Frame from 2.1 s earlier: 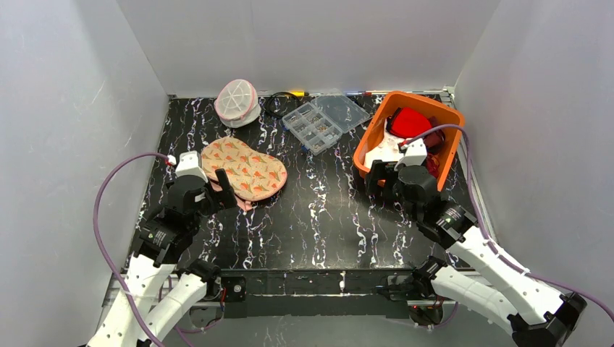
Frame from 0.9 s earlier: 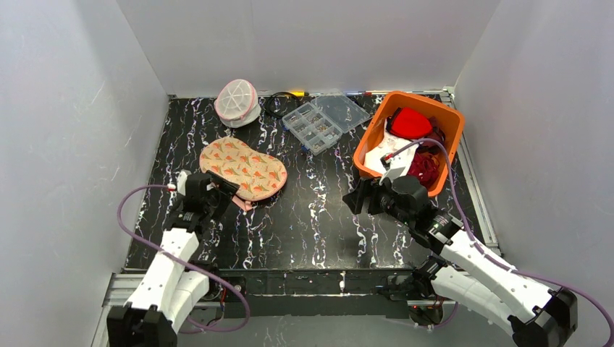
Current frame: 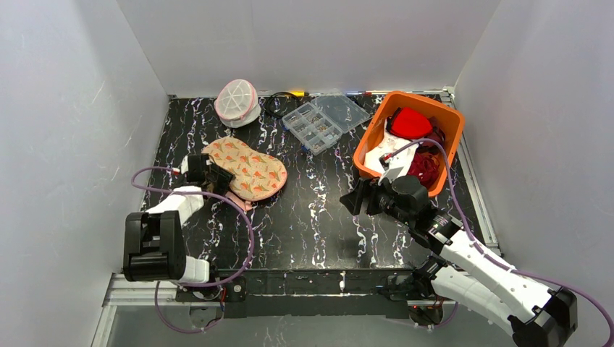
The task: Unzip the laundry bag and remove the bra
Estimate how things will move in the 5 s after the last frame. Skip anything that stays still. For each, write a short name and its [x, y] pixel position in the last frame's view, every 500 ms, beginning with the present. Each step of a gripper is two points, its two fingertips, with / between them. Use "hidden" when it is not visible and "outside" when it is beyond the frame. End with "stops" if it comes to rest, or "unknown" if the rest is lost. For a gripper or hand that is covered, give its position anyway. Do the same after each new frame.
peach floral laundry bag: [245, 171] [246, 172] [267, 196] [284, 218] [285, 221] [283, 221] [284, 220] [285, 219] [286, 222] stops
robot's left gripper: [227, 189]/[233, 177] [232, 178]/[233, 177] [262, 190]/[263, 190] [270, 219]/[271, 219] [250, 218]/[266, 211] [241, 221]/[257, 214] [242, 226]/[257, 218] [244, 228]/[258, 221] [254, 229]/[267, 221] [255, 203]/[271, 195] [258, 245]/[273, 238]
robot's right gripper: [341, 197]/[360, 193] [344, 194]/[364, 189] [352, 194]/[375, 187] [344, 207]/[364, 201] [324, 224]/[344, 216] [316, 242]/[334, 238] [316, 240]/[327, 239] [326, 222]/[333, 223] [314, 247]/[326, 245] [320, 207]/[341, 204] [302, 180]/[320, 178]

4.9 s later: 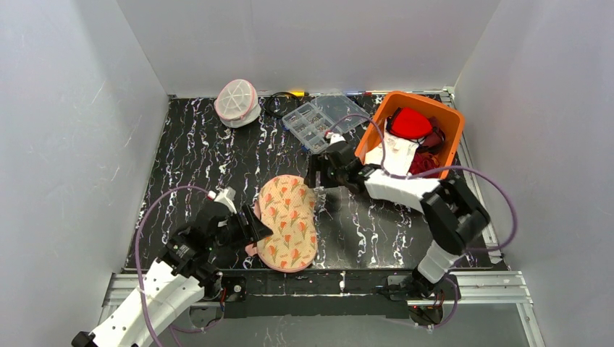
peach floral laundry bag: [287, 224] [289, 226] [300, 226] [305, 221] [307, 218] [308, 218] [305, 214] [302, 212] stops
robot's left gripper: [257, 238]/[272, 231] [261, 253]/[275, 246] [267, 239]/[275, 235] [271, 197]/[285, 193] [261, 236]/[278, 228] [267, 252]/[285, 246] [259, 227]/[275, 220] [259, 236]/[276, 225] [268, 246]/[285, 232] [271, 247]/[288, 234] [275, 248]/[294, 235]
robot's right gripper: [306, 180]/[325, 179] [308, 187]/[317, 186] [333, 206]/[341, 206] [344, 221]/[358, 221] [343, 213]/[363, 214] [345, 218]/[357, 218] [332, 234]/[346, 234] [338, 223]/[359, 224] [333, 222]/[351, 224] [335, 228]/[343, 231] [337, 222]/[337, 222]

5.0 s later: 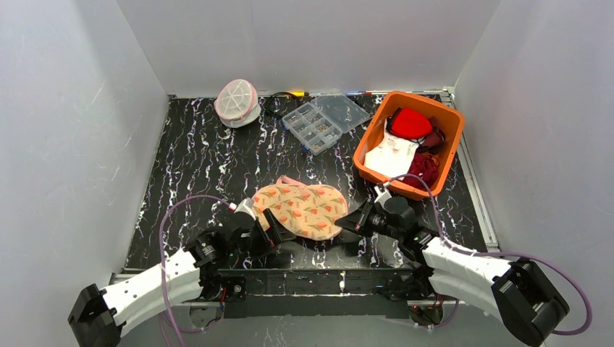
peach floral laundry bag: [299, 210] [298, 206] [296, 203] [296, 203] [297, 205] [298, 207] [274, 194] stops
robot's left gripper: [275, 248]/[294, 235] [289, 241]/[306, 225] [290, 232]/[299, 215] [292, 230]/[298, 216] [294, 220]/[297, 213] [289, 212]/[290, 211] [270, 188]/[272, 187] [259, 186]/[261, 185] [269, 198]/[270, 196] [264, 195]/[265, 193] [263, 194]/[264, 192]
robot's right gripper: [337, 221]/[337, 221] [332, 219]/[332, 219] [328, 216]/[328, 216] [328, 217]/[328, 217] [327, 223]/[327, 223] [322, 219]/[336, 225] [327, 215]/[347, 211] [307, 222]/[321, 212] [300, 219]/[310, 211] [298, 226]/[308, 216] [292, 225]/[302, 217]

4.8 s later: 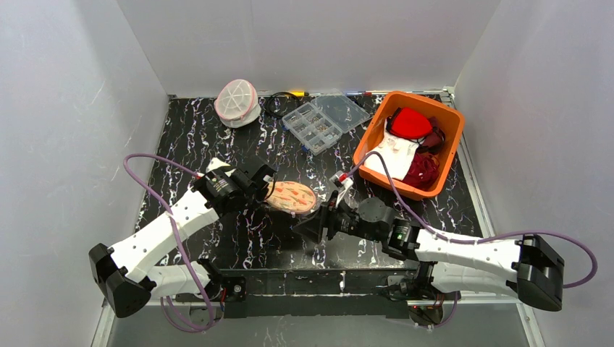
peach floral laundry bag: [273, 196] [273, 195] [273, 194] [272, 193] [272, 193] [270, 192] [275, 195] [281, 198] [286, 202] [290, 207] [298, 211]
robot's left gripper: [262, 193]/[263, 191] [262, 193]/[263, 191] [261, 192]/[262, 190] [260, 193]/[261, 191] [258, 193]/[259, 191] [254, 190]/[255, 188] [257, 198]/[258, 196] [267, 192]/[268, 191] [269, 221]/[283, 207] [271, 229]/[280, 214] [266, 222]/[273, 215]
robot's right gripper: [293, 227]/[303, 218] [288, 216]/[299, 210] [287, 212]/[295, 208] [284, 210]/[292, 206] [282, 212]/[293, 207] [286, 212]/[296, 206] [304, 205]/[316, 208] [302, 208]/[310, 214] [309, 211]/[309, 211] [318, 217]/[318, 217] [331, 230]/[331, 230]

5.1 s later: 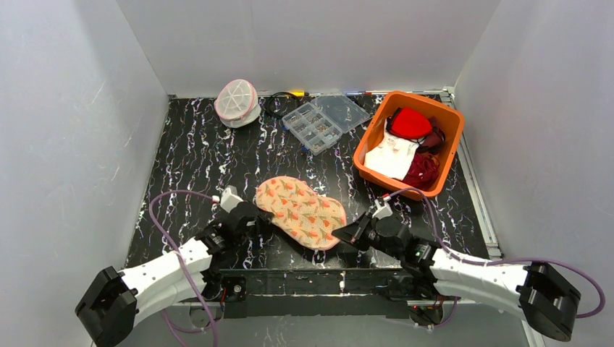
peach floral laundry bag: [300, 213] [301, 214] [301, 215] [301, 216] [291, 212] [272, 206] [261, 208] [260, 205] [260, 203] [262, 205] [277, 216]
robot's left gripper: [270, 214]/[271, 213] [261, 218]/[274, 205] [274, 235]/[284, 218] [279, 222]/[282, 217] [275, 206]/[276, 204] [257, 197]/[258, 195] [244, 202]/[245, 200] [246, 198]/[246, 196] [246, 198]/[247, 195] [246, 200]/[247, 198] [242, 225]/[256, 203]
robot's right gripper: [334, 232]/[334, 232] [336, 233]/[336, 233] [333, 232]/[333, 232] [335, 235]/[335, 235] [327, 226]/[343, 229] [317, 220]/[330, 217] [298, 228]/[308, 228] [290, 228]/[299, 232] [288, 228]/[297, 232] [287, 227]/[287, 228] [302, 231]/[302, 231]

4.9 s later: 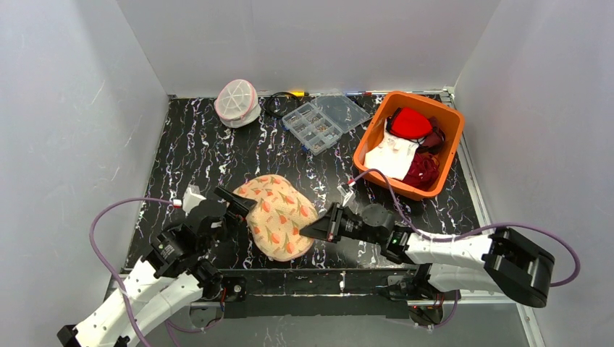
peach floral laundry bag: [275, 216] [293, 219] [299, 223] [300, 224] [299, 220] [290, 210] [278, 199] [271, 200] stops
robot's left gripper: [241, 223]/[255, 201] [251, 230]/[263, 212] [260, 232]/[274, 216] [282, 233]/[292, 223] [290, 228]/[291, 227] [272, 208]/[273, 207] [268, 203]/[269, 201] [265, 204]/[266, 202] stops
robot's right gripper: [300, 230]/[300, 230] [316, 232]/[316, 232] [325, 235]/[325, 235] [323, 236]/[323, 236] [317, 231]/[328, 235] [324, 209]/[338, 206] [306, 218]/[316, 211] [291, 224]/[301, 214] [288, 216]/[297, 209] [286, 216]/[294, 210] [284, 216]/[291, 212]

